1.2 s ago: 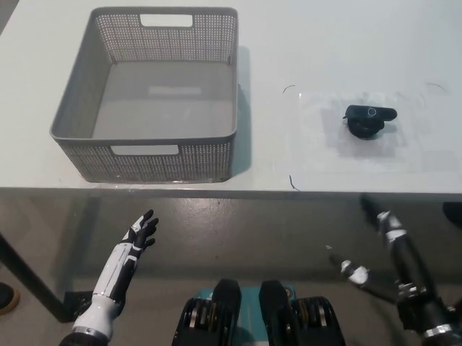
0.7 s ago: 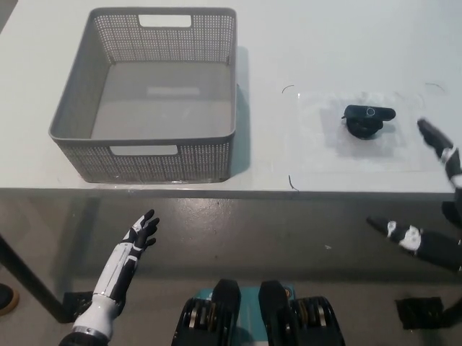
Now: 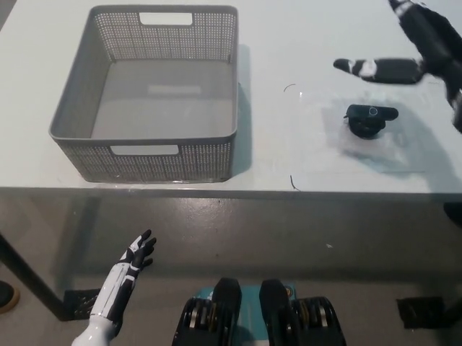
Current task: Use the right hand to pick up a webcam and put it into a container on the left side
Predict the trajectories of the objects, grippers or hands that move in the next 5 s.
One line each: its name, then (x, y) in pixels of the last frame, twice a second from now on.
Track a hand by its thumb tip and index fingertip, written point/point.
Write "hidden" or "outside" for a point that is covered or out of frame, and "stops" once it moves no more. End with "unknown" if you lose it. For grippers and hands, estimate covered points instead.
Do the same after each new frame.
black webcam: (369, 120) (369, 120) (369, 120) (369, 120) (370, 119) (374, 116) (377, 95) (383, 29) hidden hidden (201, 33)
left robot hand: (152, 249)/(150, 231) (152, 247)/(149, 229) (152, 247)/(150, 229) (153, 245)/(150, 227) (153, 243)/(151, 225) (154, 237)/(152, 219) (155, 230)/(152, 212) (155, 231)/(152, 213) (156, 231)/(153, 213) (158, 231)/(155, 213) (161, 230)/(158, 212)
right robot hand: (334, 64)/(380, 0) (339, 48)/(370, 0) (340, 79)/(364, 32) (337, 115)/(355, 78) (344, 139)/(349, 110) (356, 127)/(356, 103) (358, 99)/(362, 79) (362, 33)/(371, 12) outside (179, 0)/(180, 0) (182, 28)/(181, 11)

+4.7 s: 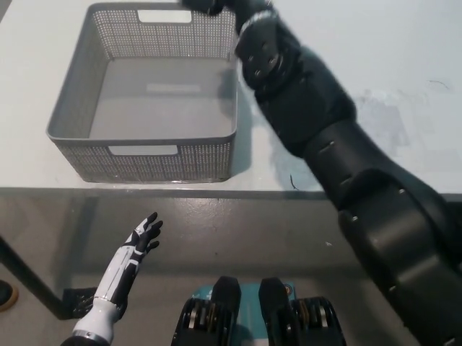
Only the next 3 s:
black webcam: hidden (200, 41) (191, 79) (166, 121) (160, 130) stops
left robot hand: (160, 231)/(156, 213) (162, 229)/(159, 211) (165, 223)/(163, 205) (171, 218)/(170, 200) (173, 219)/(172, 201) (173, 220)/(173, 202) (170, 233)/(170, 215)
right robot hand: (179, 0)/(180, 0) (182, 44)/(180, 23) (177, 73)/(178, 53) (168, 76)/(189, 24) outside (302, 9)/(372, 0) (364, 173)/(410, 113)

